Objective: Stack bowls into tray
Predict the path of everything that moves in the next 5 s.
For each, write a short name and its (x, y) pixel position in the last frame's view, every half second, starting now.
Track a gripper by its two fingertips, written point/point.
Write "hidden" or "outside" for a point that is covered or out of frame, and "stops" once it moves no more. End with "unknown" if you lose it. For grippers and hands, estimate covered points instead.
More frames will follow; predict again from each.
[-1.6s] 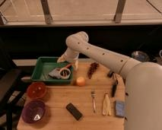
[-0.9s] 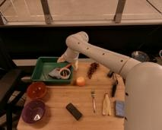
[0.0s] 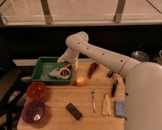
red bowl: (37, 91) (37, 91) (37, 91) (37, 91) (37, 91) (37, 91) (39, 90) (43, 87) (44, 83) (42, 89) (42, 90)
robot's right gripper: (75, 71)/(59, 64) (75, 71)/(59, 64) (70, 75)/(52, 72) (60, 83)/(41, 83) (56, 89)/(38, 88) (56, 91)/(39, 90) (52, 92)/(43, 91) (52, 88)/(51, 87) (56, 83)/(54, 83) (53, 91)/(52, 91) (53, 91)/(52, 91)

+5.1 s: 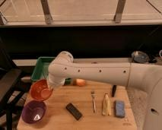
red bowl: (42, 90) (37, 98) (32, 106) (33, 110) (39, 112) (39, 112) (39, 112) (39, 112) (37, 111) (33, 111) (33, 106)
purple bowl: (34, 112) (34, 112) (34, 112) (35, 111) (37, 111) (37, 111) (37, 111) (37, 111) (35, 111) (33, 112) (32, 107)
robot's right gripper: (53, 91)/(52, 91) (49, 97)/(47, 97) (46, 105)/(36, 108) (51, 104)/(33, 109) (51, 105)/(33, 109) (54, 101)/(35, 106) (56, 102)/(38, 106) (54, 106)/(38, 109) (49, 108)/(41, 110) (45, 109)/(44, 110) (44, 106)/(43, 107)

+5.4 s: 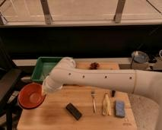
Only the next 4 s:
red bowl: (32, 96) (38, 74) (43, 70) (48, 65) (51, 63) (53, 61) (55, 61) (51, 66) (49, 69)
purple bowl: (31, 97) (38, 76) (43, 71) (48, 67) (51, 64) (53, 63) (54, 63) (51, 68) (49, 70)
robot's right gripper: (46, 96)/(44, 96) (52, 77)/(50, 77) (54, 71)/(53, 71) (57, 70)/(56, 69) (68, 66)/(67, 65) (66, 63)/(65, 63) (66, 64)/(62, 63) (64, 69)/(53, 64) (63, 70)/(50, 66)

